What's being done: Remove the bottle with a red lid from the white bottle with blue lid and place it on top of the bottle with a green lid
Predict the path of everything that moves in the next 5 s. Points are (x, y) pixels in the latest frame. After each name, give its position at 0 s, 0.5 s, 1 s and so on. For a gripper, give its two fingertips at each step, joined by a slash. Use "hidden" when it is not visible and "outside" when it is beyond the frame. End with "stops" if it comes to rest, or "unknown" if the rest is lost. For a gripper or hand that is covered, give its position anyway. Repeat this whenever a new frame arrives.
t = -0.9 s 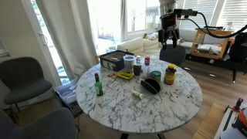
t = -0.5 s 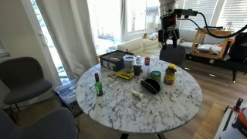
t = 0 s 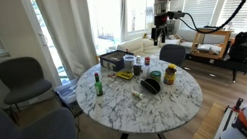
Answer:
small red-lidded bottle: (147, 61) (147, 61) (147, 61) (147, 61) (147, 61) (147, 61) (148, 59) (150, 52) (153, 53) (158, 63) (159, 67)
gripper: (164, 43)/(157, 46) (156, 42)/(149, 42) (153, 41)/(146, 41) (155, 53)/(147, 54) (151, 58)/(144, 60) (150, 58)/(143, 60) (150, 59)/(145, 61) (148, 55)/(145, 56) (158, 49)/(154, 50) (162, 64)/(157, 64) (162, 67)/(157, 68)

